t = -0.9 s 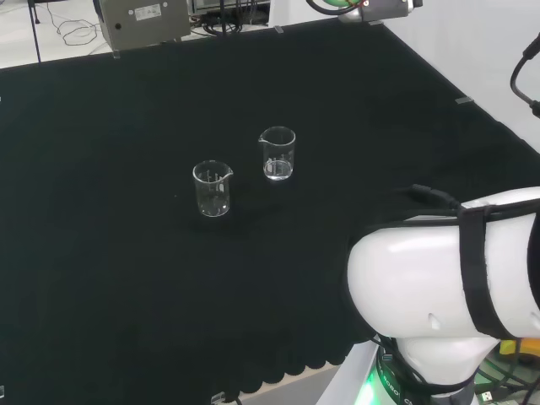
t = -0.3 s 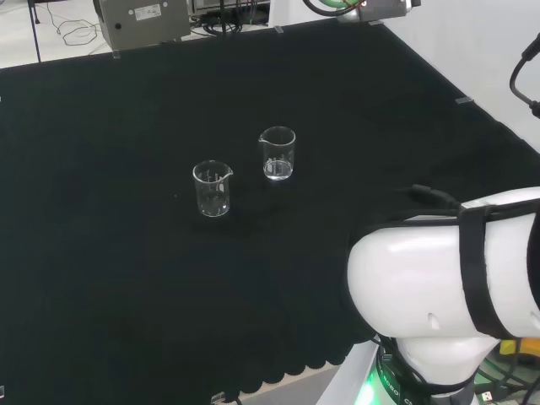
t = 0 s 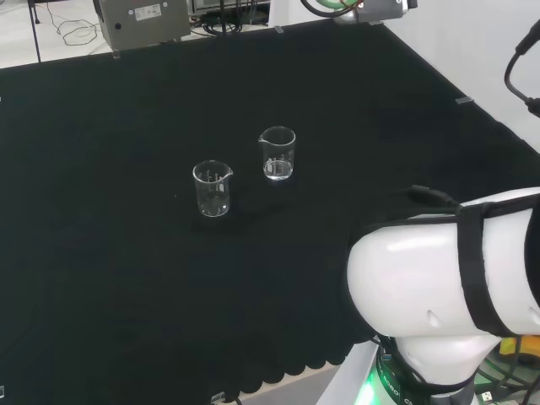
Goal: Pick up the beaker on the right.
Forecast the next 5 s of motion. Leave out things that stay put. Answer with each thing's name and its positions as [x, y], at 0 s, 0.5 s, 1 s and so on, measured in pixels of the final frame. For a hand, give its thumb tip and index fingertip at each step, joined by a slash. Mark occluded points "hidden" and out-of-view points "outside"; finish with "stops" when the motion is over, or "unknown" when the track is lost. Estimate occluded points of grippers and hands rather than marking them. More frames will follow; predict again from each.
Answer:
black and white robot hand: outside outside outside [270, 42]/[285, 9] [291, 29]/[305, 0] [302, 39]/[316, 13] [288, 109]/[291, 77] [291, 121]/[290, 85] [294, 143]/[287, 105] [288, 155]/[279, 113] [284, 157]/[274, 119]

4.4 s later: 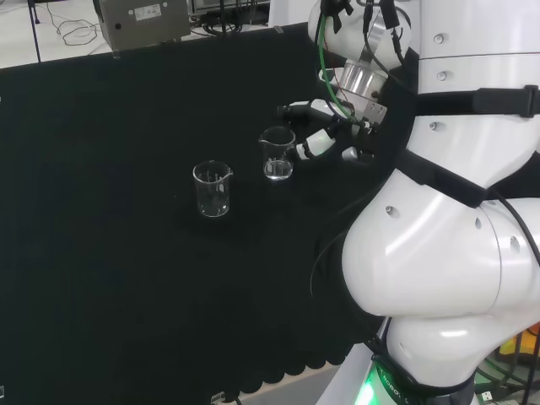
glass beaker with clear liquid: [278, 154] [278, 154] [278, 154] [278, 154] [278, 154] [278, 154] [278, 154] [278, 153] [278, 148] [278, 138] [279, 128]
black and white robot hand: [289, 154]/[279, 112] [284, 157]/[275, 118] [280, 159]/[270, 125] [276, 161]/[266, 129] [273, 162]/[265, 130] [270, 163]/[263, 131] [269, 163]/[263, 131] [267, 162]/[265, 135] [266, 157]/[266, 132] [268, 149]/[265, 121] [270, 142]/[265, 111]

